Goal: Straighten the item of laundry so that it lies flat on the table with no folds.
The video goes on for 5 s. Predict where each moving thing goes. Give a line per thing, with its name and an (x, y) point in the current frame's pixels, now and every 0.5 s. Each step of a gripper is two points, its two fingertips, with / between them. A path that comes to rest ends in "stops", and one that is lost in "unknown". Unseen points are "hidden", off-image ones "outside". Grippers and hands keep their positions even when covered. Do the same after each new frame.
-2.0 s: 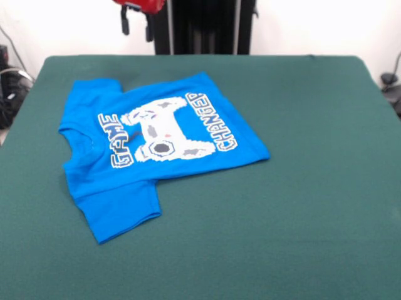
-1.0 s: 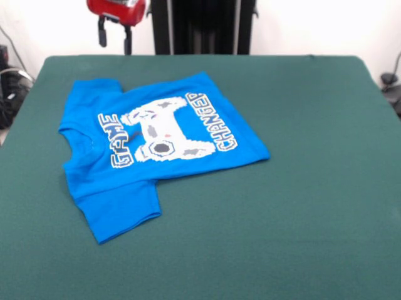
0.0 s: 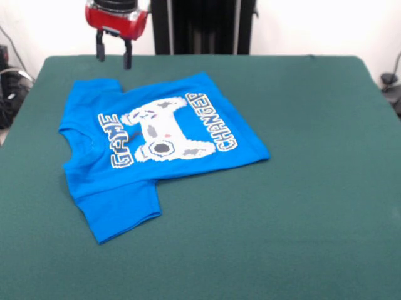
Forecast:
gripper: (125, 70)/(107, 63) (124, 79)/(106, 72) (129, 84)/(111, 78) (138, 91)/(120, 85) (148, 98)/(131, 93) (148, 98)/(130, 92) (142, 95)/(124, 90) (109, 82)/(92, 76) (99, 78)/(83, 71) (90, 70)/(72, 63) (77, 56)/(60, 48)

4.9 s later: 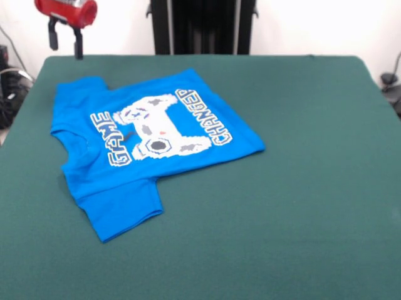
gripper: (78, 58)/(61, 50) (77, 51)/(59, 43) (79, 51)/(61, 43) (102, 55)/(82, 48) (107, 46)/(88, 39) (122, 39)/(102, 32) (162, 43)/(139, 38) (179, 44)/(155, 39) (187, 42)/(163, 37) (194, 41)/(171, 36) (193, 32)/(169, 27)

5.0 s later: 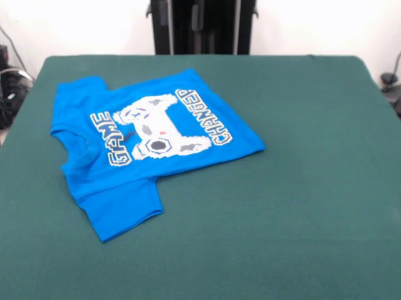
gripper: (193, 32)/(169, 27) (190, 28)/(166, 24) (173, 35)/(151, 30) (154, 45)/(133, 39) (136, 60)/(116, 53) (134, 83)/(114, 76) (125, 99)/(105, 92) (114, 109)/(94, 102) (117, 120)/(95, 112) (124, 138)/(100, 129) (121, 155)/(97, 146)

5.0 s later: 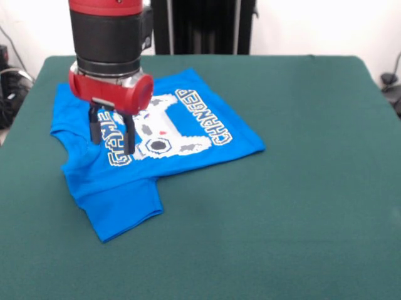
gripper: (121, 155)/(97, 146) (135, 171)/(110, 163) (147, 183)/(122, 174) (153, 193)/(129, 185) (157, 198)/(134, 189) (156, 197)/(135, 189) (145, 173)/(123, 164) (98, 119)/(77, 110) (68, 88)/(48, 78) (75, 79)/(56, 69) (89, 76)/(70, 67)

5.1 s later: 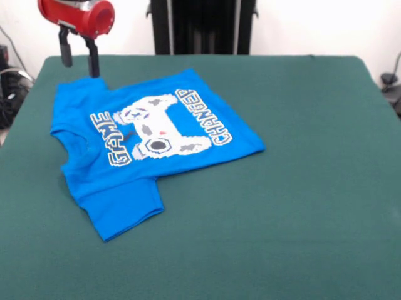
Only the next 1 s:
gripper: (91, 76)/(72, 67) (84, 70)/(66, 61) (73, 71)/(56, 62)

